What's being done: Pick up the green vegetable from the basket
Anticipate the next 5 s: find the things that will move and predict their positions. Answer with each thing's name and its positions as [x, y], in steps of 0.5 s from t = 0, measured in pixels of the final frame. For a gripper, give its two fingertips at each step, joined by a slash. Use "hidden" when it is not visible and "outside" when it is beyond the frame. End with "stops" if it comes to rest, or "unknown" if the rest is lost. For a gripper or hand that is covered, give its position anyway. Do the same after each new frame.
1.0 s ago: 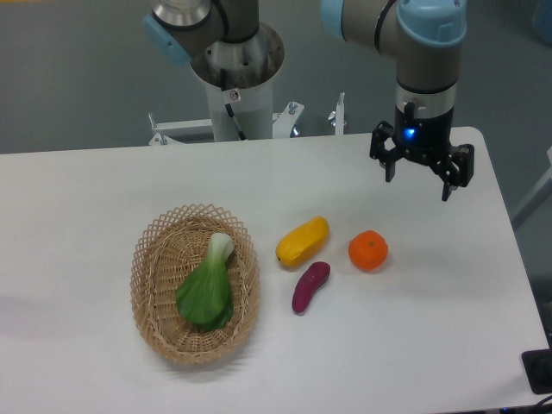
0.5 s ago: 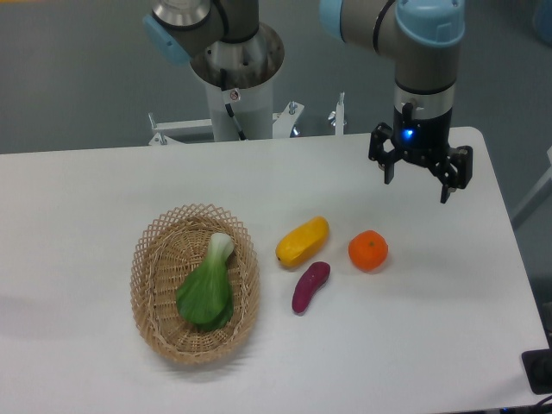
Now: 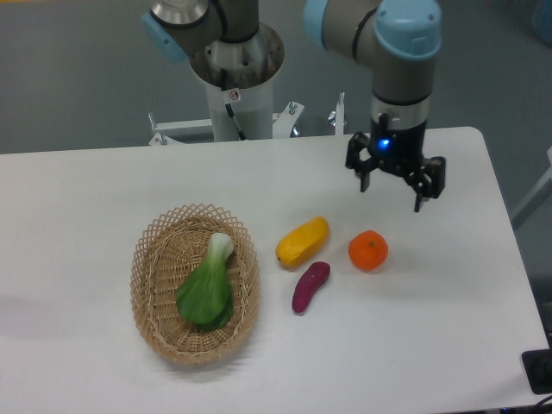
green bok choy: [207, 285] [207, 285] [207, 285] [207, 285] [207, 285] [207, 285] [204, 287] [205, 291] [224, 295] [293, 289] [375, 259]
gripper: [417, 208]/[368, 189] [363, 228]/[313, 214] [276, 239]/[229, 227] [235, 263]/[192, 247] [233, 269]/[192, 252] [231, 270]/[191, 253] [226, 270]/[204, 261] [222, 271]/[208, 265] [236, 274]/[220, 269] [297, 274]/[279, 269] [393, 235]/[374, 229]

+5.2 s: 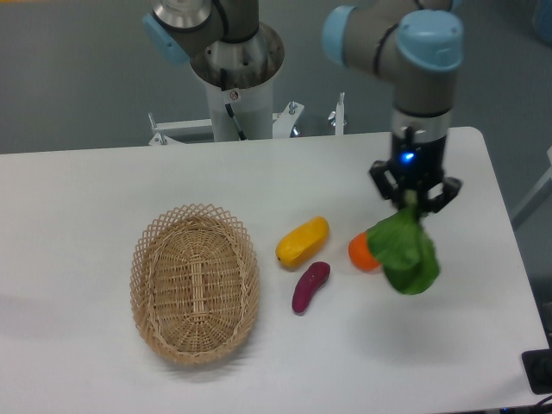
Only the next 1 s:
green bok choy: [405, 245] [447, 230] [447, 232]
gripper: [420, 222]/[401, 217] [465, 210]/[446, 204] [463, 212]/[445, 206]

